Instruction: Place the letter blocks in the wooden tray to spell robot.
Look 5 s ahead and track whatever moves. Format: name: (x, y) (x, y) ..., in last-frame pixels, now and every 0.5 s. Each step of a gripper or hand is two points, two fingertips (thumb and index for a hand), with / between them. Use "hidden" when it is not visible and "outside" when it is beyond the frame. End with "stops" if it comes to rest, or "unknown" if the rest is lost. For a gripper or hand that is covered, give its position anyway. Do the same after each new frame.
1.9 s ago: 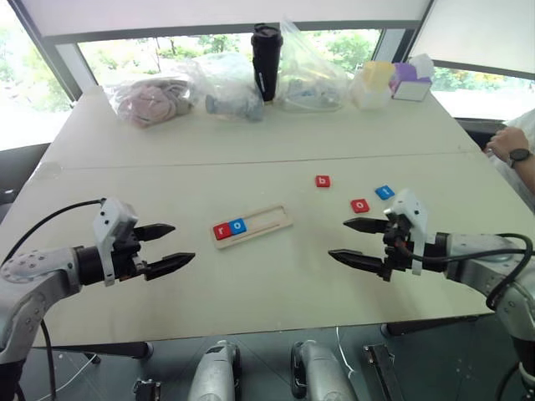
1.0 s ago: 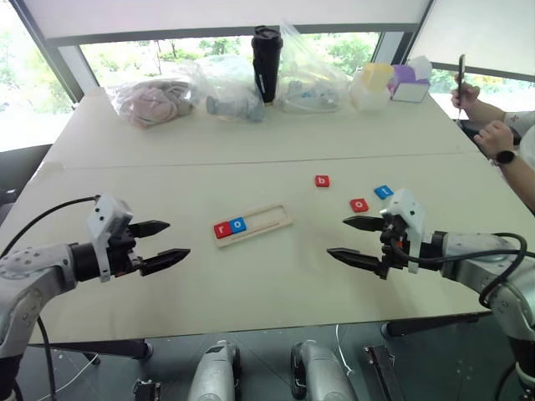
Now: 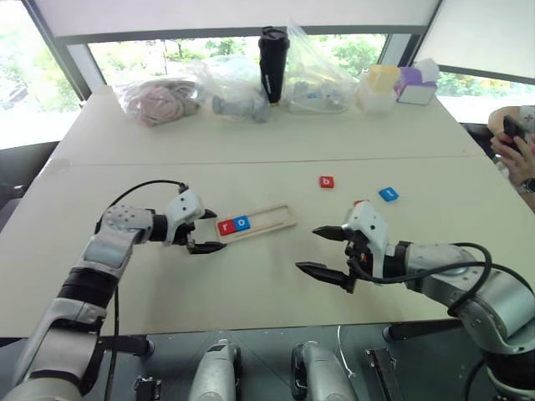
wooden tray: (256, 224) (270, 228) (285, 233) (285, 255) (284, 249) (282, 244) (279, 244) (276, 244) stops
red letter r block: (227, 227) (241, 228) (256, 229) (256, 245) (255, 242) (253, 239) (249, 239) (245, 239) stops
blue letter o block: (242, 223) (257, 226) (273, 229) (273, 248) (271, 244) (269, 240) (265, 240) (262, 240) stops
red letter b block: (327, 182) (329, 183) (330, 184) (332, 184) (332, 184) (330, 183) (326, 182) (322, 180) (320, 180) (317, 180) (332, 192)
black smartphone: (514, 133) (515, 137) (516, 141) (521, 145) (521, 143) (517, 141) (509, 136) (500, 131) (496, 130) (491, 129) (498, 128)
left gripper: (217, 216)/(227, 246) (236, 216)/(241, 247) (255, 217)/(256, 248) (257, 233)/(253, 263) (256, 230)/(254, 261) (248, 220)/(250, 250) (229, 205)/(238, 235) (211, 190)/(227, 219) (208, 188)/(226, 217) (210, 190)/(230, 219) (219, 195)/(238, 224)
right gripper: (312, 231)/(295, 264) (324, 225)/(306, 256) (337, 218)/(317, 247) (348, 219)/(326, 247) (346, 219)/(324, 247) (342, 211)/(320, 234) (339, 191)/(315, 204) (336, 171)/(310, 174) (329, 177)/(310, 181) (324, 177)/(308, 181) (339, 188)/(322, 190)
human hand on the left: (508, 138)/(498, 135) (509, 142)/(499, 140) (510, 146)/(500, 144) (513, 148)/(503, 145) (513, 147)/(503, 145) (510, 145)/(500, 143) (503, 140)/(493, 138) (495, 135)/(486, 133) (491, 135)/(481, 132) (486, 134)/(476, 131) (492, 133)/(482, 130)
human hand on the right: (515, 139)/(493, 140) (519, 143)/(501, 145) (524, 146)/(508, 150) (530, 149)/(513, 154) (530, 149)/(514, 153) (527, 147)/(511, 150) (518, 143)/(501, 143) (510, 140)/(492, 137) (506, 136)/(488, 136) (500, 136)/(483, 135) (507, 134)/(490, 137)

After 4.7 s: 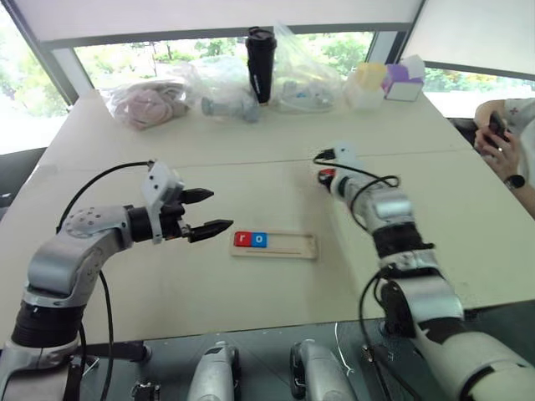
red letter b block: (327, 175) (336, 204) (345, 234) (348, 246) (349, 246) (349, 243) (328, 236) (283, 240) stops
black smartphone: (497, 129) (498, 128) (500, 127) (501, 127) (502, 127) (504, 127) (501, 126) (503, 128) (502, 128) (505, 129) (509, 131)
left gripper: (214, 193)/(234, 221) (223, 196)/(241, 226) (232, 200)/(249, 230) (232, 205)/(245, 237) (224, 215)/(233, 251) (218, 224)/(226, 262) (217, 227)/(225, 265) (217, 232)/(227, 268) (219, 233)/(229, 270) (220, 230)/(232, 266) (221, 225)/(235, 260)
right gripper: (334, 171)/(318, 175) (343, 199)/(324, 200) (352, 227)/(330, 226) (362, 234)/(338, 246) (363, 231)/(349, 262) (351, 235)/(343, 261) (333, 228)/(329, 245) (286, 230)/(286, 249) (279, 230)/(280, 248) (298, 211)/(293, 230) (331, 181)/(315, 201)
human hand on the left: (491, 134)/(481, 130) (493, 133)/(483, 129) (496, 133)/(486, 128) (497, 132)/(486, 128) (498, 133)/(487, 129) (500, 134)/(489, 130) (496, 133)/(485, 128) (499, 134)/(488, 129) (498, 134)/(487, 129) (501, 135)/(490, 131) (505, 137)/(494, 133)
human hand on the right: (507, 134)/(488, 134) (508, 134)/(492, 139) (509, 135)/(495, 143) (510, 135)/(495, 144) (510, 134)/(495, 144) (512, 136)/(499, 145) (509, 134)/(495, 143) (511, 135)/(497, 145) (511, 135)/(497, 145) (513, 136)/(499, 146) (517, 138)/(503, 148)

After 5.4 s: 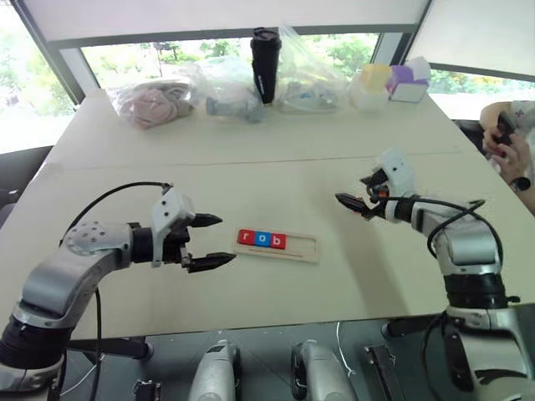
red letter o block: (359, 205) (358, 204) (358, 203) (360, 230) (363, 246) (361, 251) (356, 252) (335, 238) (314, 224) (301, 234) (296, 240)
left gripper: (223, 220)/(237, 255) (223, 208)/(237, 242) (222, 198)/(238, 231) (229, 201)/(242, 236) (229, 206)/(240, 242) (224, 215)/(233, 251) (220, 223)/(228, 259) (222, 221)/(230, 258) (225, 219)/(232, 256) (227, 222)/(235, 260) (226, 226)/(236, 263)
right gripper: (360, 180)/(335, 195) (361, 188)/(340, 199) (362, 195)/(344, 202) (366, 224)/(346, 225) (372, 238)/(354, 245) (374, 235)/(362, 259) (366, 231)/(361, 264) (343, 224)/(338, 249) (319, 218)/(315, 234) (306, 226)/(302, 243) (301, 231)/(298, 249)

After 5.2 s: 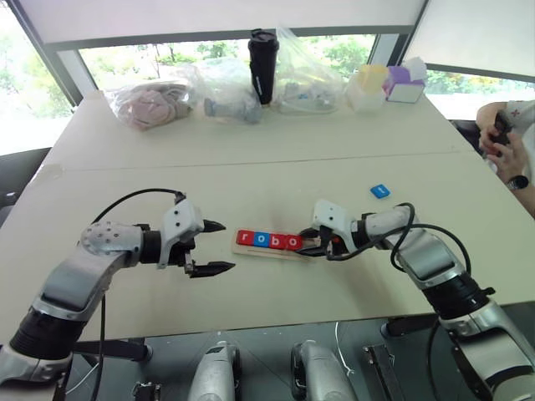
left gripper: (226, 228)/(236, 265) (226, 227)/(237, 264) (226, 225)/(237, 261) (227, 223)/(237, 259) (226, 222)/(237, 258) (226, 222)/(237, 257) (226, 222)/(237, 257) (226, 222)/(237, 257) (228, 217)/(240, 252) (231, 211)/(243, 247) (232, 206)/(245, 242)
right gripper: (298, 233)/(296, 251) (297, 231)/(295, 249) (296, 228)/(293, 253) (297, 223)/(292, 257) (292, 229)/(288, 251) (291, 231)/(287, 248) (292, 231)/(289, 249) (293, 232)/(291, 249) (327, 213)/(316, 227) (360, 193)/(342, 206) (387, 179)/(364, 190)

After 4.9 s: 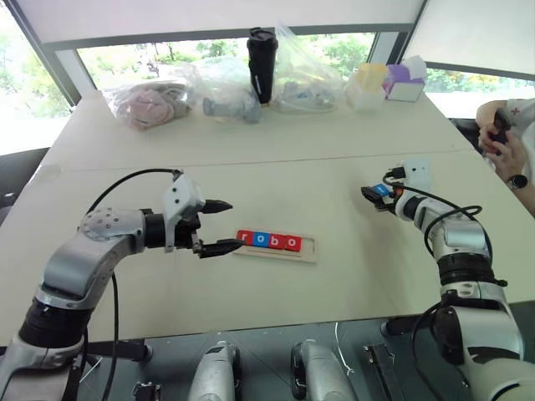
blue letter t block: (380, 190) (384, 192) (389, 193) (374, 219) (363, 245) (359, 250) (359, 250) (316, 219) (274, 188) stops
left gripper: (233, 206)/(246, 242) (231, 207)/(243, 243) (229, 207)/(242, 243) (232, 209)/(244, 245) (236, 210)/(247, 247) (236, 210)/(246, 247) (233, 216)/(244, 252) (232, 214)/(243, 250) (224, 210)/(237, 244) (200, 201)/(215, 233) (192, 196)/(209, 228)
right gripper: (386, 178)/(362, 189) (391, 182)/(371, 191) (396, 185)/(380, 191) (382, 208)/(359, 213) (370, 227)/(341, 232) (372, 225)/(348, 247) (365, 230)/(357, 260) (362, 236)/(357, 256) (351, 228)/(345, 240) (311, 170)/(292, 190) (282, 176)/(262, 196)

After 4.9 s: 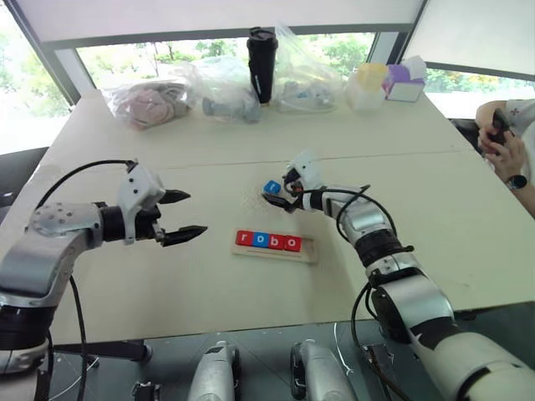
blue letter t block: (273, 188) (277, 183) (301, 199) (344, 257) (353, 269) (354, 270) (351, 253) (343, 231) (330, 236) (316, 240) (311, 242)
left gripper: (191, 195)/(208, 227) (195, 199)/(213, 231) (205, 201)/(221, 235) (224, 206)/(236, 241) (227, 207)/(238, 243) (226, 209)/(238, 244) (225, 211)/(237, 245) (224, 213)/(237, 247) stops
right gripper: (283, 174)/(262, 195) (284, 177)/(270, 192) (309, 192)/(298, 208) (350, 241)/(342, 267) (365, 244)/(357, 279) (358, 250)/(353, 288) (354, 240)/(350, 269) (348, 224)/(344, 241) (333, 228)/(331, 246) (319, 232)/(319, 250) (313, 233)/(314, 251)
human hand on the right: (507, 133)/(488, 141) (508, 133)/(491, 143) (513, 136)/(497, 146) stops

